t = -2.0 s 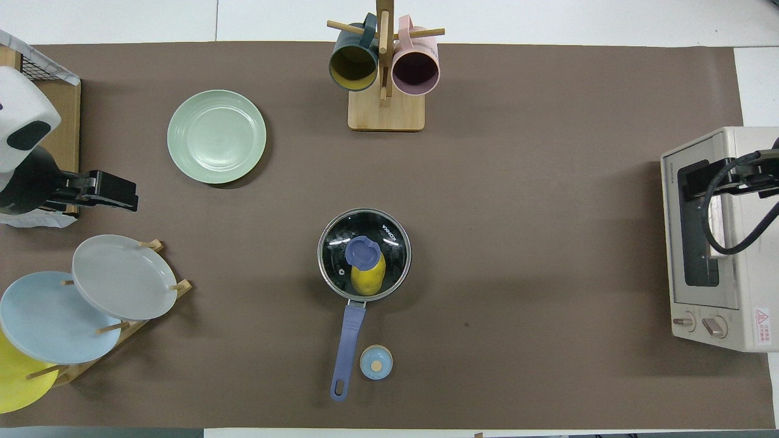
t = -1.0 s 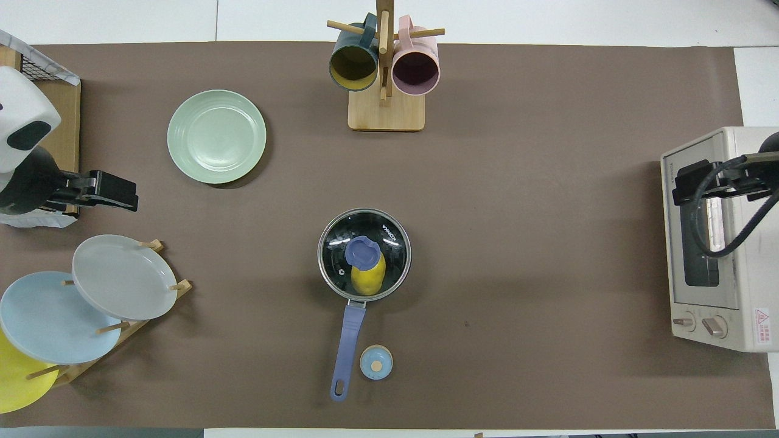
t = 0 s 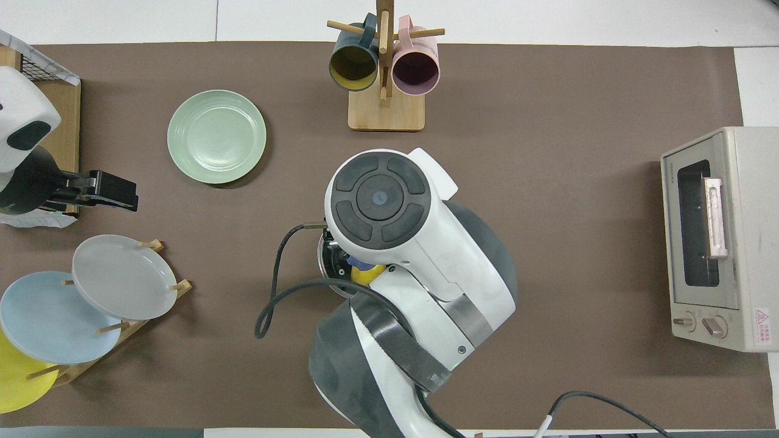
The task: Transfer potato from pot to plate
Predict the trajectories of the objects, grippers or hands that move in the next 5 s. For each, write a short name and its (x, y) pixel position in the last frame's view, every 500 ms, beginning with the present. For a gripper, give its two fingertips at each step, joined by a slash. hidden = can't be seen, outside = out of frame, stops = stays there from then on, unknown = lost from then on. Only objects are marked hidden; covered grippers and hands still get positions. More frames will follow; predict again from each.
glass lid with blue knob: (364, 253) (364, 253) (364, 253) (364, 253) (364, 253) (364, 253) hidden (552, 208) (582, 210) (579, 218) (577, 225)
robot's left gripper: (130, 202)/(62, 203) (130, 202)/(62, 203) (130, 202)/(62, 203) (130, 202)/(62, 203) (130, 202)/(62, 203) (130, 202)/(62, 203) (130, 202)/(62, 203) (130, 202)/(62, 203) (130, 203)/(62, 203) (165, 211)/(97, 206) (334, 254)/(276, 255)
robot's right gripper: (410, 235)/(352, 233) (396, 249)/(343, 250) (389, 253)/(338, 257) (384, 248)/(335, 254) (379, 250)/(344, 254) (381, 249)/(348, 254) (470, 199)/(434, 208) (589, 196)/(556, 206) (605, 210)/(575, 221) (600, 214)/(571, 225) (608, 210)/(570, 223)

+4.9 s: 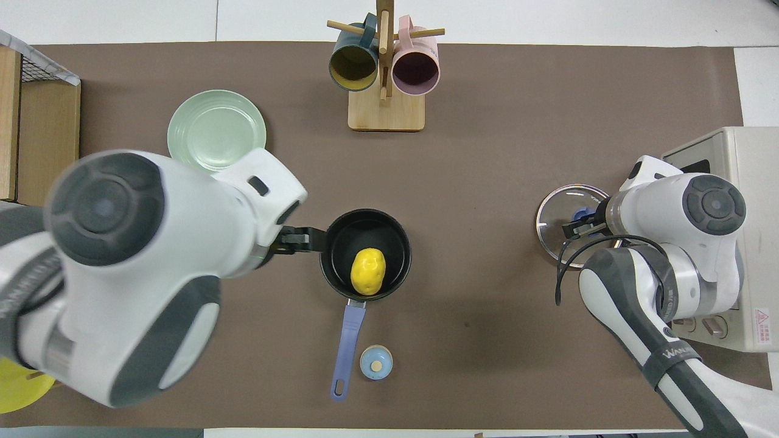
yellow potato: (368, 271) (368, 271) (368, 271) hidden hidden hidden hidden (349, 252) (258, 186) (212, 150) (218, 150)
robot's left gripper: (307, 241)/(246, 241) (376, 268)/(326, 275) (386, 270)/(339, 278) (388, 272)/(344, 280) (391, 268)/(348, 276) (387, 268)/(353, 275) (382, 269)/(354, 275) (353, 231)/(322, 241) (236, 155)/(205, 164) (227, 146)/(201, 151) (230, 145)/(194, 150)
robot's right gripper: (602, 214)/(570, 225) (648, 190)/(595, 203) (708, 187)/(643, 198) (735, 209)/(665, 214) (743, 210)/(673, 213) (743, 211)/(673, 214) (746, 213)/(676, 216) (750, 213)/(680, 215) (768, 213)/(697, 212) stops

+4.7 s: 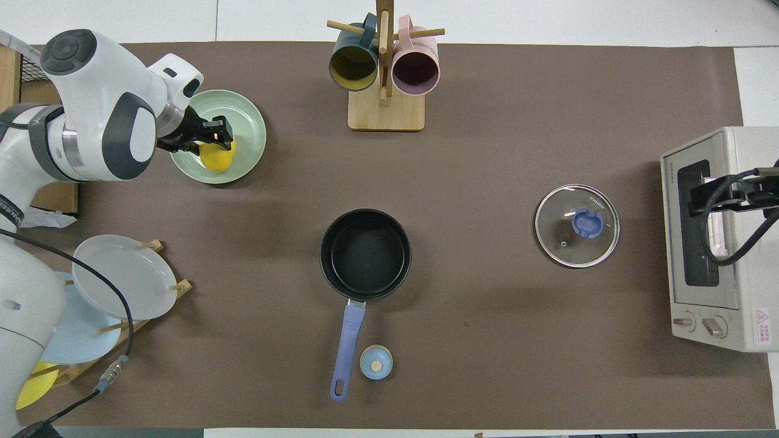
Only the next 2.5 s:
robot's left gripper: (228, 146)/(202, 151) (217, 128)/(172, 134) (116, 147)/(54, 157) (116, 218)/(50, 228) (117, 205)/(48, 214) (120, 205)/(52, 213)

